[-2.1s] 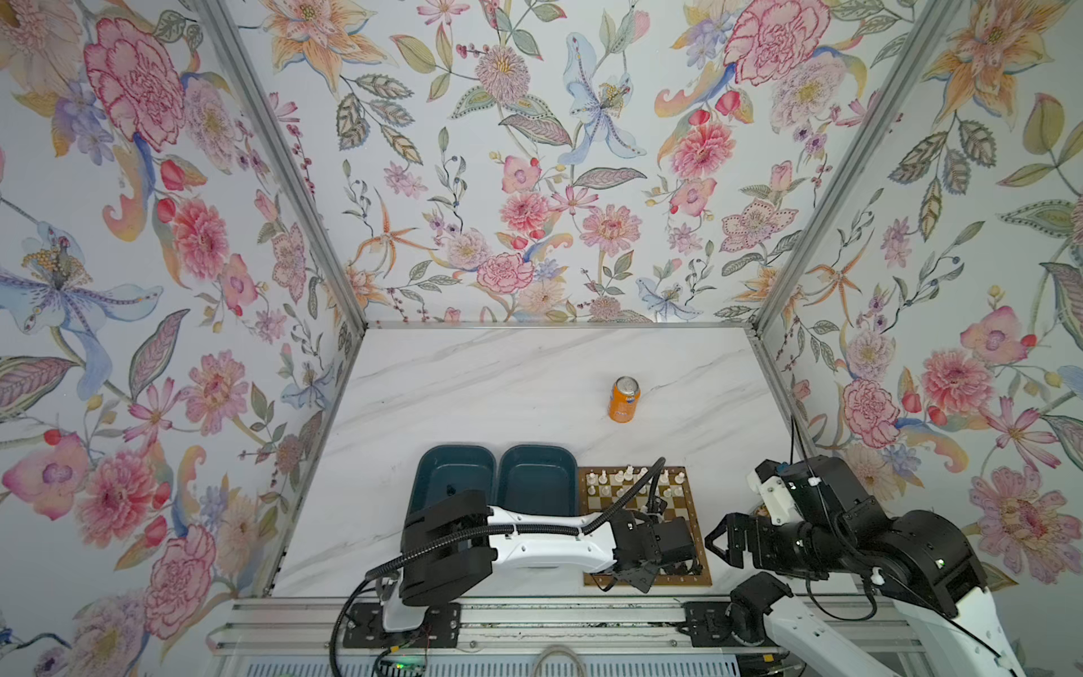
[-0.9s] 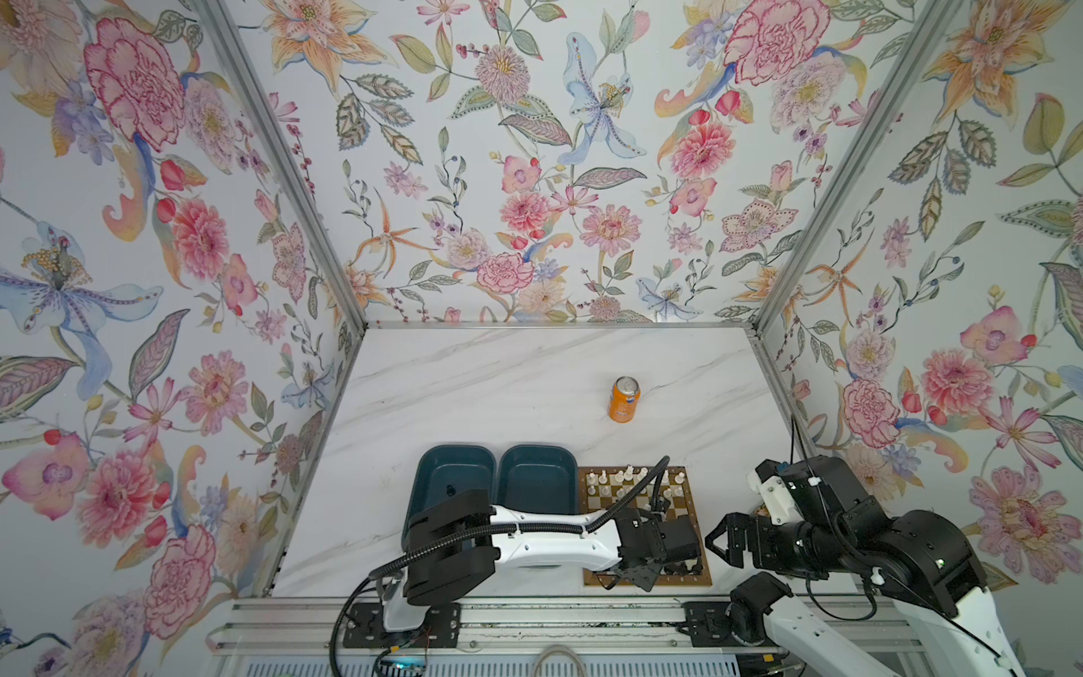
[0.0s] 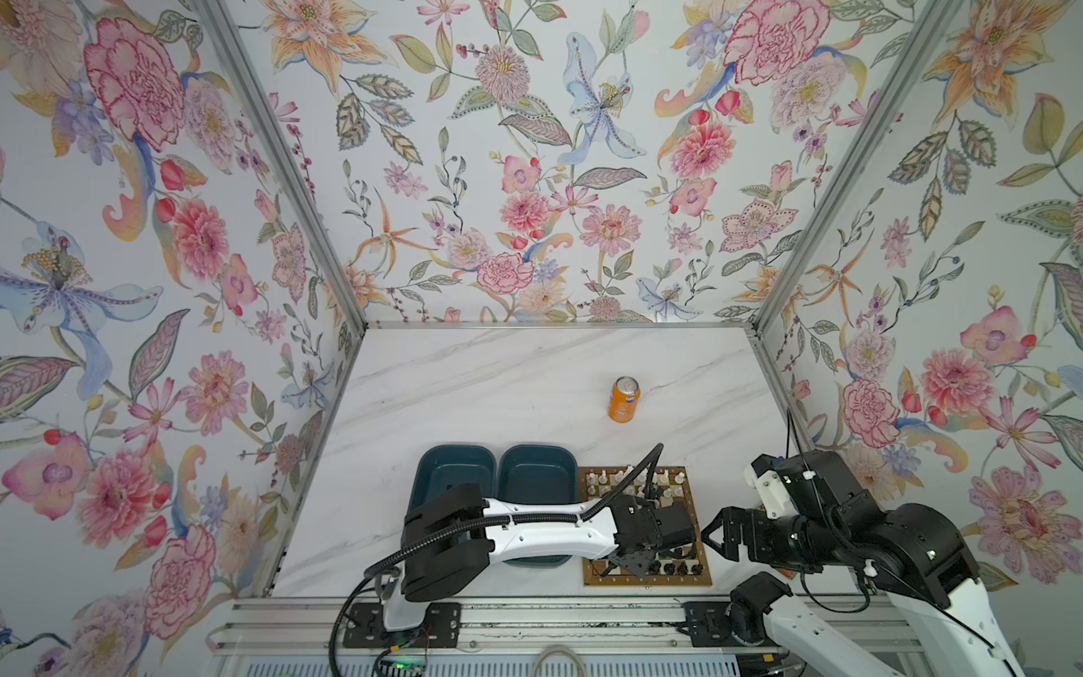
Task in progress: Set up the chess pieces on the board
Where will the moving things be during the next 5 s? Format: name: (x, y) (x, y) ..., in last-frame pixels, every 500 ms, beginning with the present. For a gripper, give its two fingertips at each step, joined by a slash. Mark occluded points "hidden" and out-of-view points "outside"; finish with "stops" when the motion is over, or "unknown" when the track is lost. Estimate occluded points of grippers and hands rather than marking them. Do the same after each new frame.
left gripper: (635, 552)/(646, 552) (633, 546)/(645, 546) (619, 541)/(631, 541) (608, 537)/(620, 537) (604, 545)/(616, 545) (606, 552)/(618, 552) (607, 557)/(618, 557) (607, 558)/(618, 558) (607, 559)/(618, 559) (611, 554)/(621, 554) (615, 553)/(625, 553)

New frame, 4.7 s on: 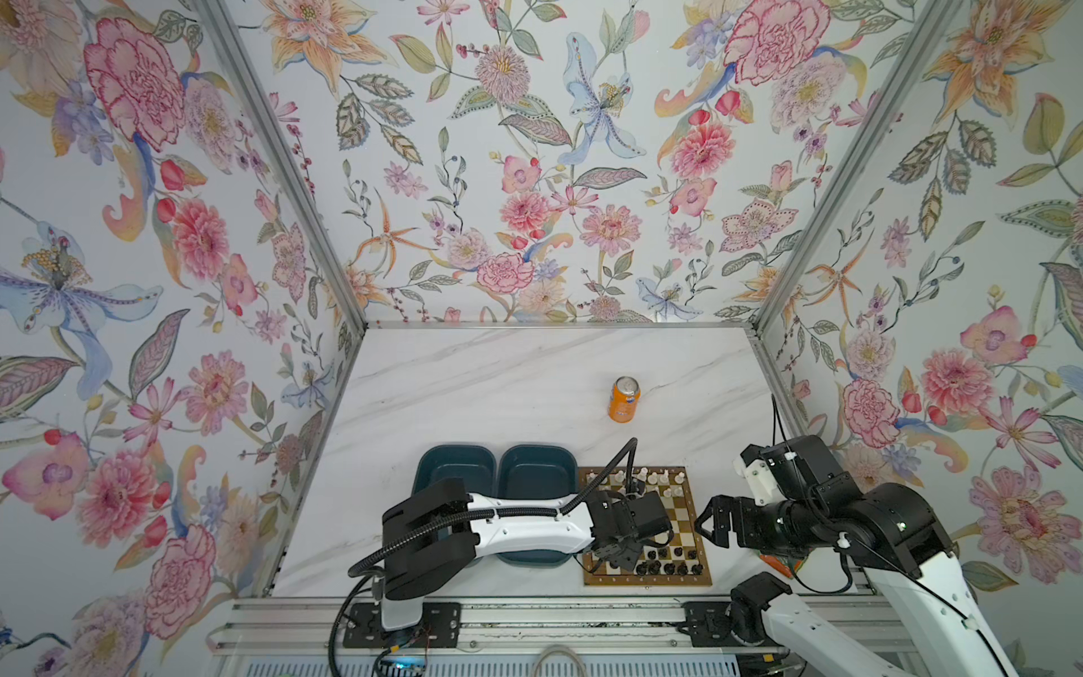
left gripper: (613, 552)/(623, 552) (617, 555)/(627, 555) (619, 557)/(630, 557) (619, 557)/(630, 557) (621, 559)/(631, 559) (621, 559)/(631, 559) (621, 559)/(631, 559) (620, 556)/(631, 556) (615, 545)/(626, 545) (594, 524)/(605, 524) (521, 504)/(533, 506)
right gripper: (696, 526)/(723, 547) (696, 526)/(723, 547) (696, 528)/(724, 548) (697, 528)/(724, 548) (697, 530)/(726, 550) (697, 530)/(726, 550) (697, 530)/(726, 550) (697, 529)/(725, 549) (695, 523)/(722, 542) (690, 512)/(716, 529) (670, 484)/(693, 495)

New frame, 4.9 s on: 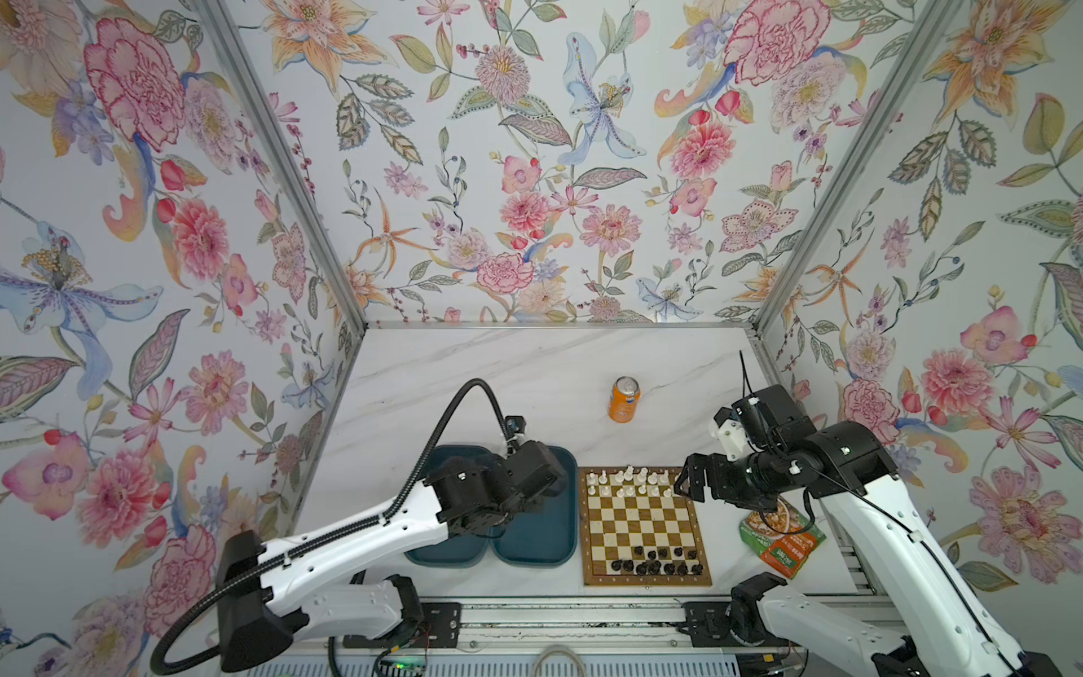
left gripper: (531, 501)/(543, 503) (481, 515)/(492, 518) (450, 499)/(463, 501) (440, 487)/(454, 489) (440, 489)/(453, 490) (440, 492)/(451, 493) (440, 494)/(450, 496) (442, 489)/(452, 491) (473, 493)/(482, 495) (541, 518)/(550, 521) (574, 539)/(583, 543)
right gripper: (675, 489)/(699, 501) (647, 464)/(669, 473) (639, 455)/(661, 463) (635, 452)/(658, 458) (633, 450)/(655, 455) (633, 449)/(655, 454) (633, 449)/(655, 454) (634, 448)/(656, 454) (641, 458)/(664, 466) (654, 485)/(679, 498) (667, 508)/(694, 524)

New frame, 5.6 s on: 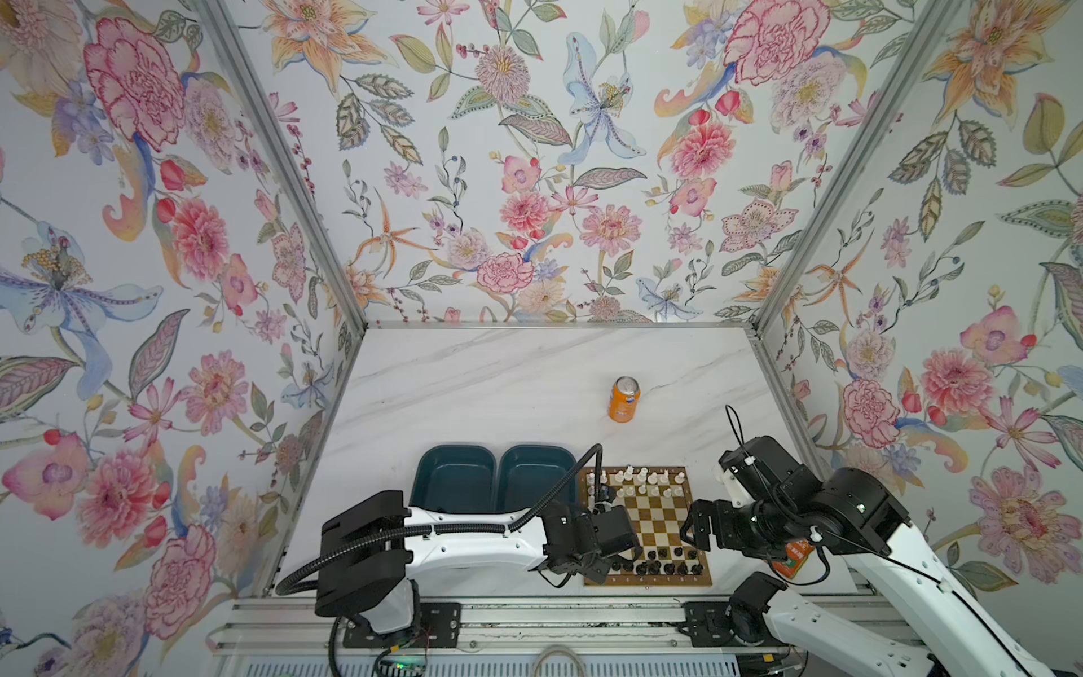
left gripper: (589, 559)/(597, 560) (594, 564)/(604, 565) (594, 564)/(604, 565) (596, 565)/(606, 565) (596, 565)/(606, 565) (594, 565)/(607, 565) (586, 533)/(599, 534) (542, 491)/(554, 494) (469, 468)/(481, 472) (457, 464)/(469, 468) (456, 464)/(468, 467)
right gripper: (682, 535)/(706, 552) (684, 539)/(708, 554) (685, 540)/(711, 556) (685, 539)/(712, 555) (685, 537)/(711, 552) (688, 534)/(712, 549) (694, 529)/(710, 541) (687, 521)/(696, 531) (641, 531)/(652, 537) (616, 541)/(627, 544) (611, 543)/(623, 546)

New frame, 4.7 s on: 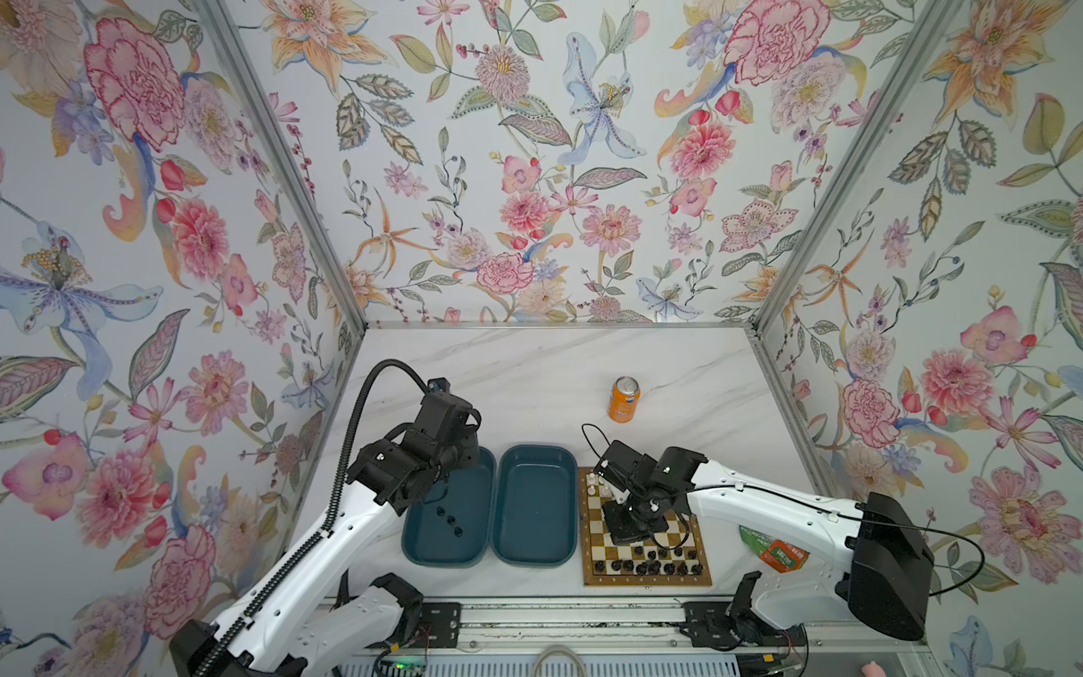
empty teal tray: (536, 504) (536, 504) (536, 504) (536, 504) (536, 504) (536, 504) (536, 504) (536, 504) (537, 473) (543, 425) (547, 406)
left gripper: (457, 464)/(469, 467) (456, 464)/(468, 467) (455, 464)/(467, 467) (455, 464)/(467, 467) (455, 464)/(467, 467) (454, 465)/(465, 469) (448, 466)/(460, 470) (430, 467)/(442, 468) (410, 462)/(420, 459) (401, 462)/(411, 457) (399, 475)/(409, 469)
right gripper: (611, 540)/(623, 543) (611, 545)/(623, 548) (611, 550)/(623, 552) (611, 553)/(623, 555) (611, 555)/(623, 557) (610, 553)/(622, 555) (597, 523)/(609, 524) (564, 484)/(576, 486) (540, 431)/(550, 434) (545, 379)/(552, 384) (539, 333)/(551, 343)

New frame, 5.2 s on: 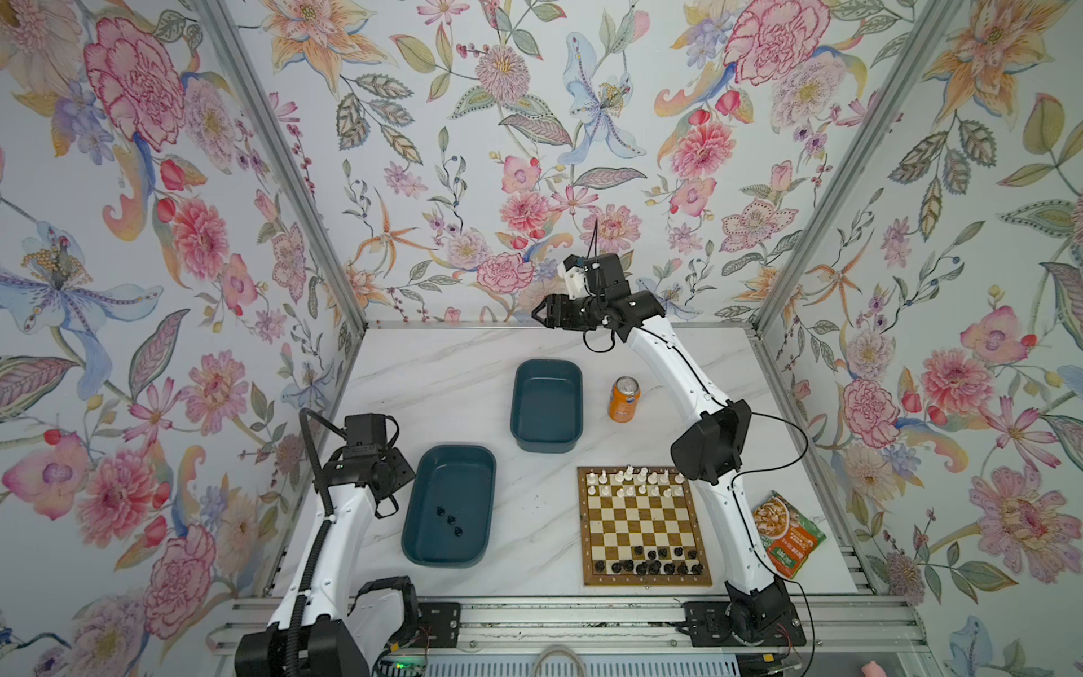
teal tray with black pieces: (450, 504) (455, 506) (459, 507) (487, 509) (520, 508) (530, 508) stops
left gripper: (399, 482)/(409, 476) (404, 495)/(413, 487) (409, 507)/(417, 499) (439, 512)/(446, 502) (470, 513)/(477, 503) (482, 501)/(489, 491) (477, 499)/(487, 491) (428, 444)/(440, 436) (410, 440)/(420, 431) stops
right gripper: (531, 315)/(547, 327) (543, 331)/(560, 344) (554, 347)/(573, 361) (566, 373)/(583, 386) (580, 399)/(596, 413) (584, 430)/(602, 443) (574, 462)/(589, 476) (545, 504)/(558, 510) (521, 525)/(532, 528) stops

